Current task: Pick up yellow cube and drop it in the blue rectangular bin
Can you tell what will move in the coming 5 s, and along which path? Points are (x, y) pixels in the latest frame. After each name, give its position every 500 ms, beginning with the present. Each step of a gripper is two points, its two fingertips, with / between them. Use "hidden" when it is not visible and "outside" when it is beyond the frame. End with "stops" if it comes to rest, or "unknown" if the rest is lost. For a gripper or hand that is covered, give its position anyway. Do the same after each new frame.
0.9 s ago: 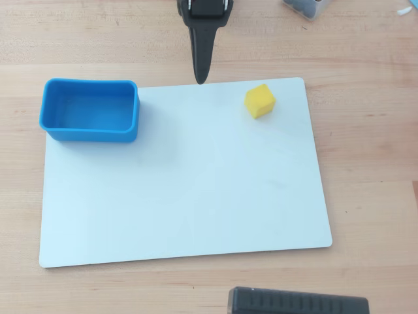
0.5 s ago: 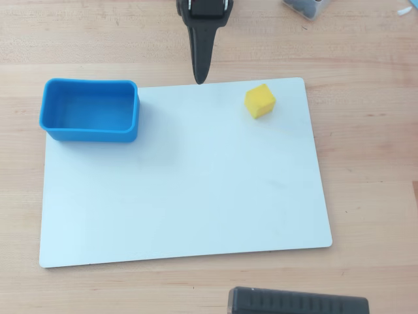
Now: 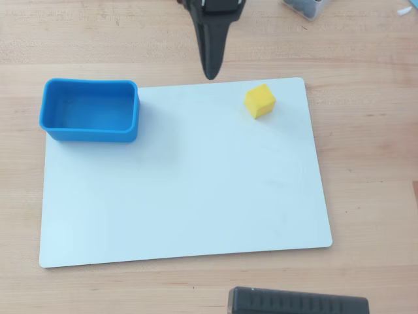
yellow cube: (260, 101) (260, 101) (260, 101) (260, 101) (260, 101) (259, 101) (223, 100) (179, 99) (140, 102) (106, 106) (72, 111)
gripper: (212, 81)/(212, 81) (239, 84)/(239, 84) (255, 87)/(256, 87) (258, 88)/(270, 102) (253, 88)/(267, 106) (257, 96)/(268, 111) (259, 98)/(267, 108) (212, 100)/(216, 113) (96, 79)/(88, 90) (74, 88)/(64, 99) (110, 98)/(103, 112)

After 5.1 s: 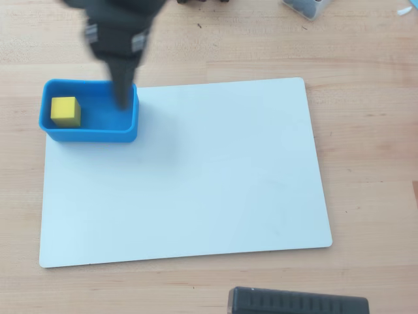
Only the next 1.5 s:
gripper: (132, 93)/(128, 106) (192, 63)/(192, 63) (194, 79)/(194, 79) (195, 82)/(195, 82)

